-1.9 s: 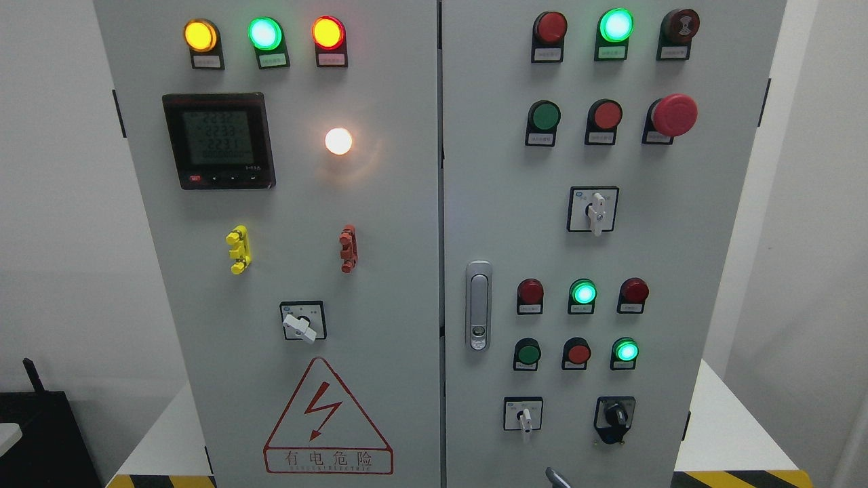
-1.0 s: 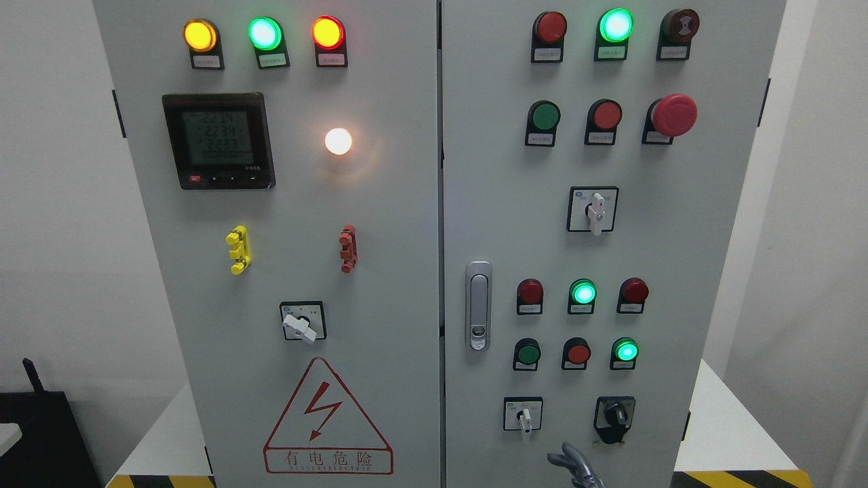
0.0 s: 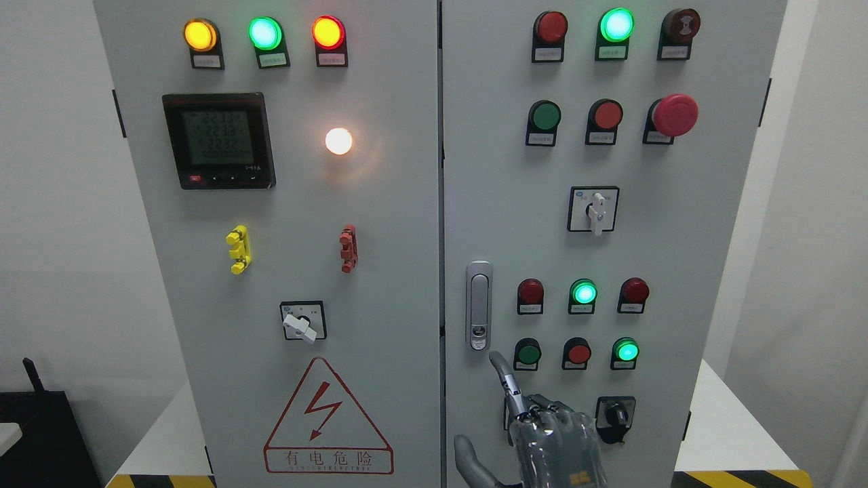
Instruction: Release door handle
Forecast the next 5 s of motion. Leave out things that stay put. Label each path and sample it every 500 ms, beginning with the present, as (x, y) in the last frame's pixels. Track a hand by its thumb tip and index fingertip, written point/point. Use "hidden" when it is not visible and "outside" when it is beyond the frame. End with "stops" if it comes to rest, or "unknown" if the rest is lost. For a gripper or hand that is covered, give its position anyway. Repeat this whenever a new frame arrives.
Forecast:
grey five-fingered robot hand: (461, 439)/(494, 355) (453, 429)/(483, 347) (450, 423)/(479, 344) (450, 422)/(478, 343) (450, 421)/(478, 342) (452, 420)/(478, 342) (454, 422)/(480, 342) (454, 425)/(480, 342) (454, 424)/(479, 341) stops

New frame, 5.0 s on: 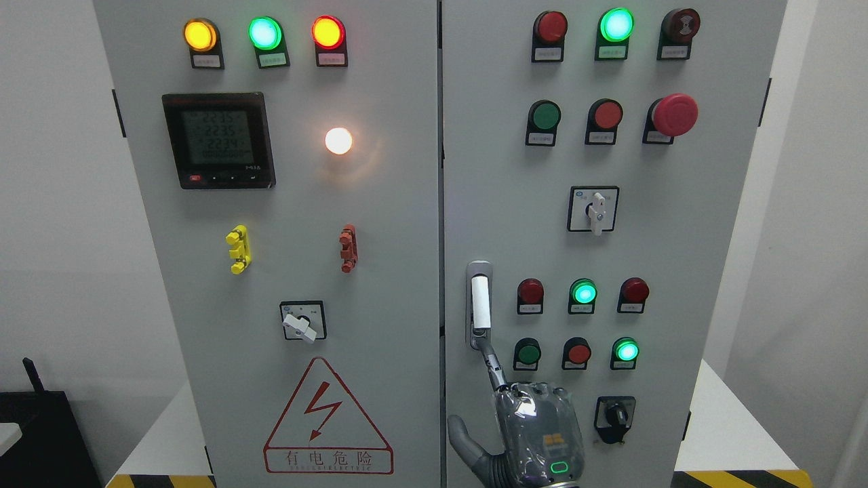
grey five-fingered robot hand: (453, 418)/(480, 336) (453, 415)/(481, 335) (457, 417)/(481, 373) (459, 413)/(493, 401) (459, 399)/(506, 407) (462, 375)/(511, 390) (468, 348)/(513, 365) (467, 339)/(511, 357) (465, 329)/(509, 348) stops

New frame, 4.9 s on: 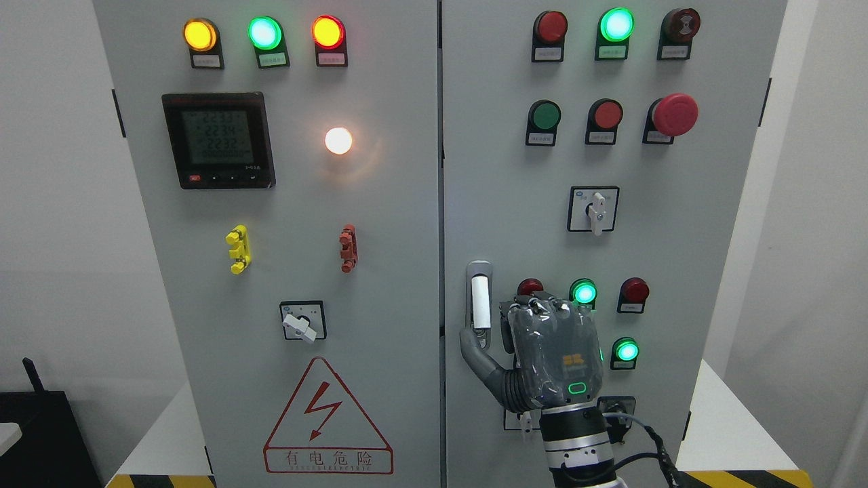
silver door handle lever: (481, 302) (482, 302) (483, 302) (485, 301) (489, 300) (492, 299) (495, 297) stops
grey five-fingered robot hand: (467, 331)/(509, 350) (469, 328)/(513, 350) (472, 326)/(518, 352) (476, 325)/(523, 355) (482, 324)/(528, 353) (490, 322)/(535, 346) (498, 319)/(543, 342) (505, 315)/(548, 341) (510, 312)/(553, 338) (513, 309)/(555, 335) (515, 308)/(556, 333)

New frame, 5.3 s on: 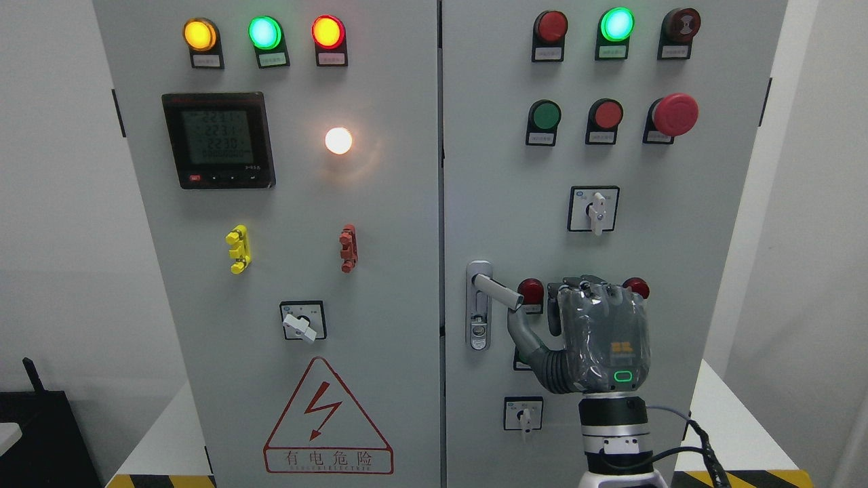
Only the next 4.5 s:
grey five-fingered robot hand: (515, 308)/(556, 333) (515, 305)/(556, 331) (515, 303)/(556, 329) (514, 306)/(556, 333) (514, 318)/(556, 346) (519, 335)/(561, 363) (532, 348)/(569, 365) (561, 370)/(589, 355) (589, 387)/(620, 331) (605, 394)/(646, 305)

